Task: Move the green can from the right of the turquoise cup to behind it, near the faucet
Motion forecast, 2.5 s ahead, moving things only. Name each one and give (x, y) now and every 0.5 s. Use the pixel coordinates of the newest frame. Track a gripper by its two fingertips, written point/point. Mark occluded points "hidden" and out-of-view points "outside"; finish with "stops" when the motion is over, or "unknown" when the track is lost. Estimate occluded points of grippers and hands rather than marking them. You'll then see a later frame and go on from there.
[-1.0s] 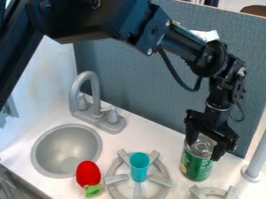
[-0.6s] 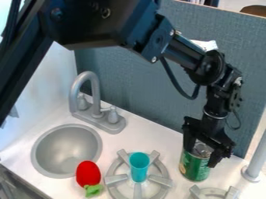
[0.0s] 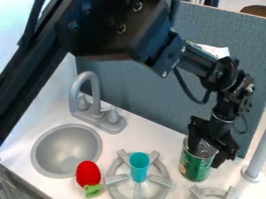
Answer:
green can: (198, 158) (194, 157) (188, 150) (159, 135) (140, 127) (133, 124)
black gripper: (192, 151)/(214, 167) (187, 149)/(209, 164) (181, 142)/(202, 157) (150, 126)/(170, 140) (125, 115)/(147, 126) (124, 117)/(147, 126)

